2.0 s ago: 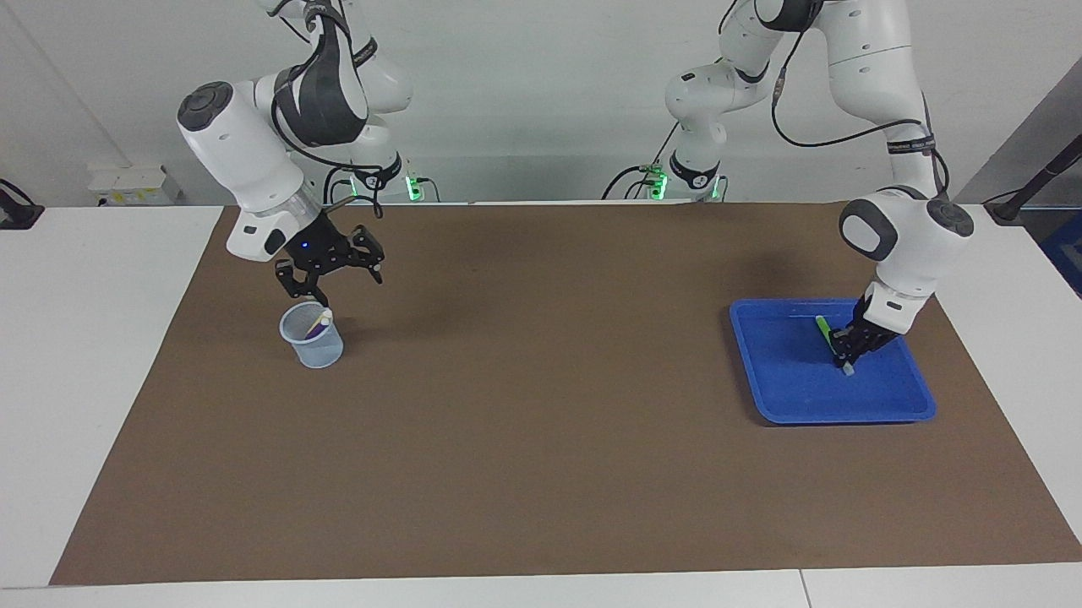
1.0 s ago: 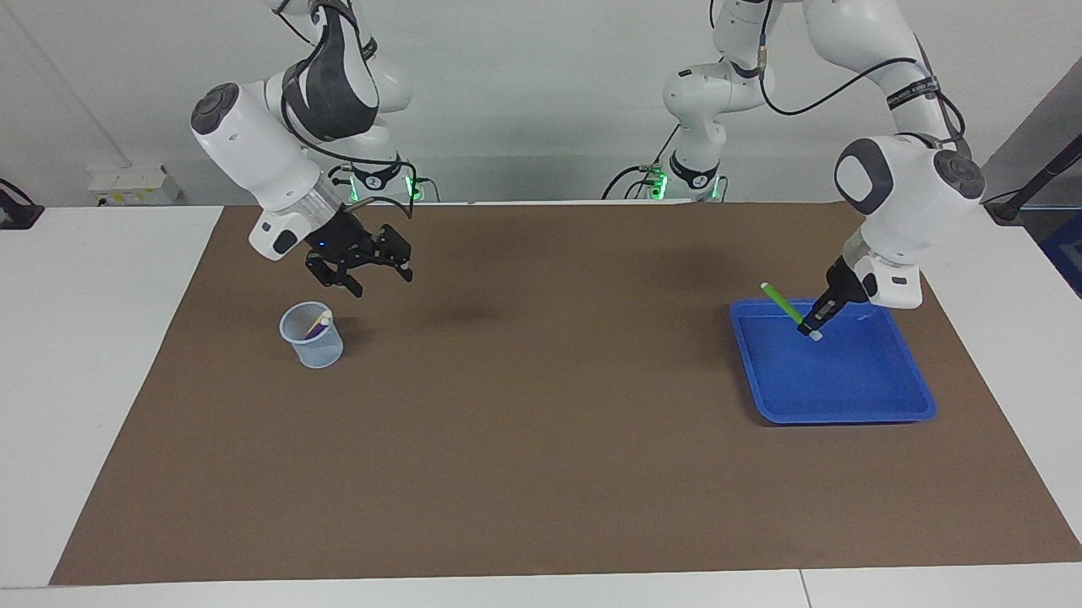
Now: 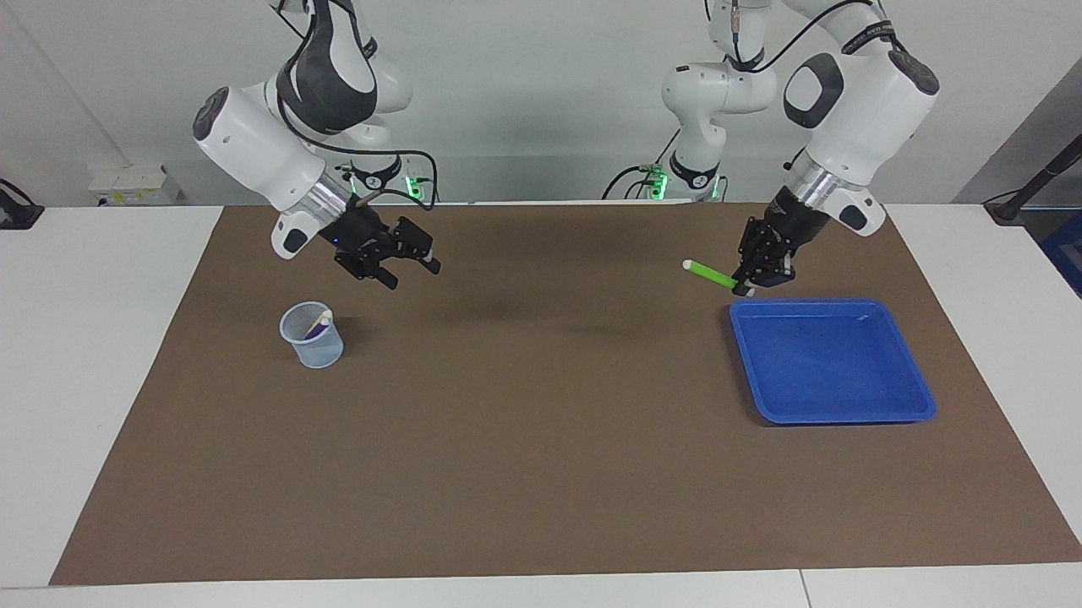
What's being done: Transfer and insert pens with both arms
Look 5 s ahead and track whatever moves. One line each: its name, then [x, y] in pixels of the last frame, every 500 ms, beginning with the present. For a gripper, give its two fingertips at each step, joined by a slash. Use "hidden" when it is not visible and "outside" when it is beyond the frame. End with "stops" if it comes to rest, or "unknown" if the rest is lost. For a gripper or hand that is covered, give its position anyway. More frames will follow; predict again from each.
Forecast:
green pen: [717, 277] [681, 264] [654, 253] [651, 250] [651, 250] [651, 250] [651, 250] [651, 250] [651, 250] [636, 258] [535, 283]
robot's left gripper: [739, 293]/[736, 286] [694, 277]/[690, 270] [673, 266]/[668, 258] [672, 263]/[667, 256] [672, 263]/[667, 255] [671, 262]/[667, 254] [671, 261]/[667, 254] [673, 261]/[668, 253] [673, 263]/[664, 248] [681, 269]/[659, 230] [686, 267]/[686, 235]
robot's right gripper: [399, 286]/[438, 271] [464, 275]/[502, 260] [536, 251]/[573, 239] [592, 230]/[628, 215] [614, 244]/[651, 229] [629, 254]/[653, 245] [635, 254]/[651, 248] [638, 256]/[646, 253] [637, 257]/[645, 254] [599, 277]/[608, 274] [505, 294]/[515, 291]

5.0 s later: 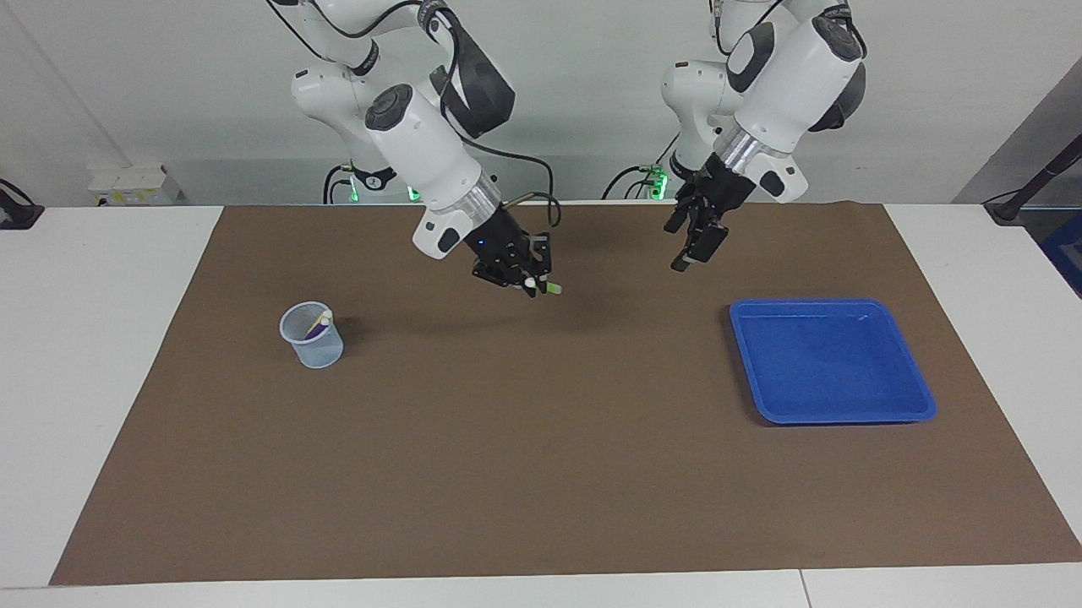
green pen: [543, 284] [421, 282] [309, 298] [313, 325] stops
robot's left gripper: [683, 268]/[681, 235] [749, 255]/[772, 236] [789, 247]/[831, 239] [817, 237]/[867, 234] [823, 235]/[876, 232] [821, 236]/[876, 236] [828, 247]/[883, 246] [834, 239]/[893, 239] [840, 241]/[899, 240] [835, 239]/[894, 238] [830, 235]/[889, 234]
robot's right gripper: [512, 294]/[522, 291] [386, 286]/[396, 281] [308, 306]/[318, 300] [316, 327]/[325, 321] [294, 324]/[333, 301] [274, 260]/[332, 237] [294, 225]/[353, 209] [302, 232]/[362, 219] [296, 246]/[357, 234] stops

